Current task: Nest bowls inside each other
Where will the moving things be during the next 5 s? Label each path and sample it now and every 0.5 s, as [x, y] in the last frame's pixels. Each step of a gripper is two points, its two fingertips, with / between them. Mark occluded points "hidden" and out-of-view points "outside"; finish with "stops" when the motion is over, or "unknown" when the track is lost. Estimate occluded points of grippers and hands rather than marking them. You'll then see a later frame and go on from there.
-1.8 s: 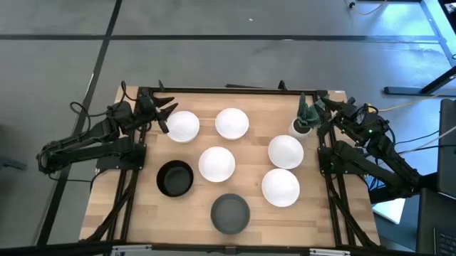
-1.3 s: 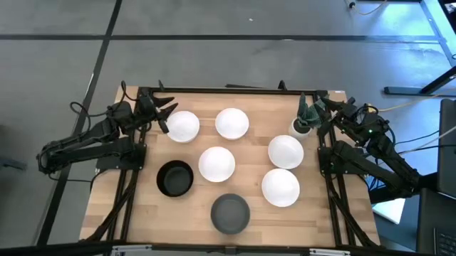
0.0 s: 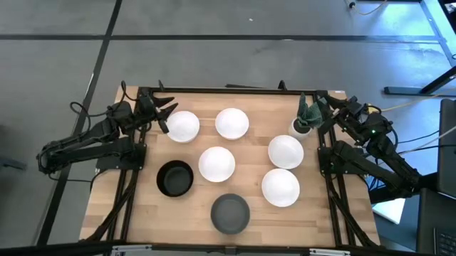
robot's right gripper: [317, 100]/[323, 95] [319, 98]/[326, 93] [319, 98]/[325, 93] [288, 118]/[291, 112] [288, 132]/[290, 124] [283, 153]/[284, 144] [279, 164]/[279, 155] [285, 177]/[286, 169] [292, 185]/[293, 177] [294, 181]/[298, 174] [294, 184]/[298, 178]

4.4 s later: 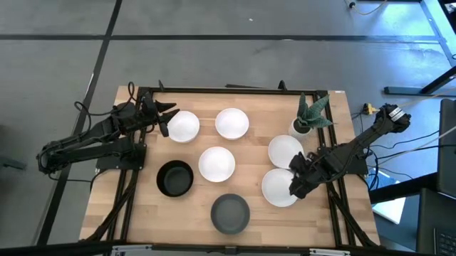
white bowl: [281, 188] [281, 188] [285, 193] [282, 197] [269, 201] [253, 205] [237, 209] [232, 210] stops
robot's right gripper: [293, 181]/[297, 173] [294, 184]/[298, 177] [296, 181]/[296, 180] [290, 183]/[290, 183] [269, 178]/[269, 177] [239, 190]/[239, 190] [233, 194]/[233, 194] [238, 191]/[238, 191] [237, 196]/[239, 190] [237, 181]/[240, 171] [259, 163]/[262, 154]

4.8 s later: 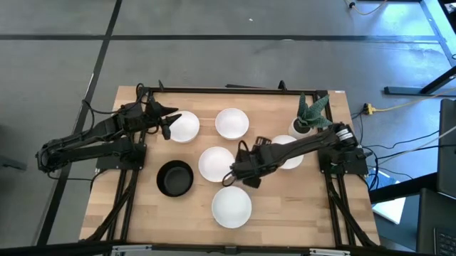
white bowl: [232, 208] [232, 208] [232, 208] [232, 208] [232, 208] [232, 208] [232, 208] [232, 208] [232, 208] [232, 208] [238, 195]
white bowl: [286, 151] [286, 151] [286, 151] [286, 151] [286, 152] [284, 152] [266, 153] [252, 161] [242, 181] [232, 201] [239, 191]
robot's right gripper: [252, 165]/[256, 155] [268, 161]/[273, 153] [278, 171]/[282, 163] [279, 171]/[283, 163] [280, 172]/[284, 165] [281, 169]/[281, 169] [266, 171]/[266, 171] [247, 175]/[247, 175] [237, 205]/[237, 205] [235, 218]/[235, 218] [234, 211]/[234, 211]

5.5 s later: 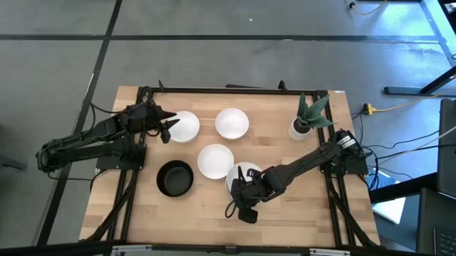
robot's right gripper: [242, 199]/[242, 199] [241, 193]/[241, 191] [238, 192]/[241, 183] [237, 192]/[239, 184] [234, 190]/[236, 182] [230, 167]/[231, 158] [227, 148]/[228, 139] [223, 131]/[224, 123] [207, 105]/[208, 98] [215, 110]/[216, 103] [233, 108]/[236, 102]

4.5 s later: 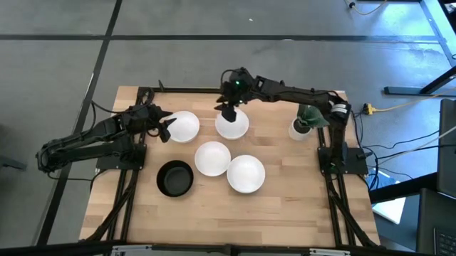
white bowl: [232, 124] [232, 124] [232, 124] [232, 124] [232, 124] [233, 124] [234, 132] [231, 125] [241, 133] [246, 161] [247, 170]
robot's right gripper: [215, 110]/[216, 103] [233, 108]/[236, 102] [244, 111]/[249, 108] [243, 120]/[248, 117] [244, 124]/[249, 121] [245, 127]/[249, 125] [246, 126]/[247, 126] [237, 110]/[238, 110] [250, 119]/[250, 119] [255, 150]/[255, 150] [254, 159]/[254, 159]

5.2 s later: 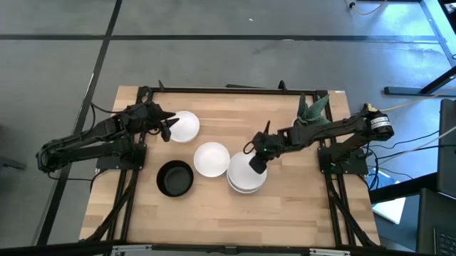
white bowl: [182, 127] [182, 127] [182, 127] [182, 127] [182, 127] [182, 127] [180, 126] [192, 121] [208, 126] [235, 143] [248, 170]
robot's left gripper: [176, 114]/[179, 119] [176, 114]/[179, 118] [176, 113]/[178, 117] [182, 126]/[184, 131] [186, 138]/[187, 144] [184, 139]/[185, 145] [185, 142]/[185, 142] [196, 136]/[196, 136] [207, 143]/[207, 144] [231, 162]/[231, 162] [239, 188]/[239, 188]
robot's right gripper: [255, 158]/[255, 158] [250, 160]/[253, 156] [242, 152]/[245, 147] [237, 132]/[240, 125] [237, 130]/[241, 124] [239, 131]/[242, 125] [239, 131]/[243, 125] [254, 119]/[258, 113] [272, 121]/[278, 116] [270, 124]/[275, 119] [270, 124]/[274, 119]

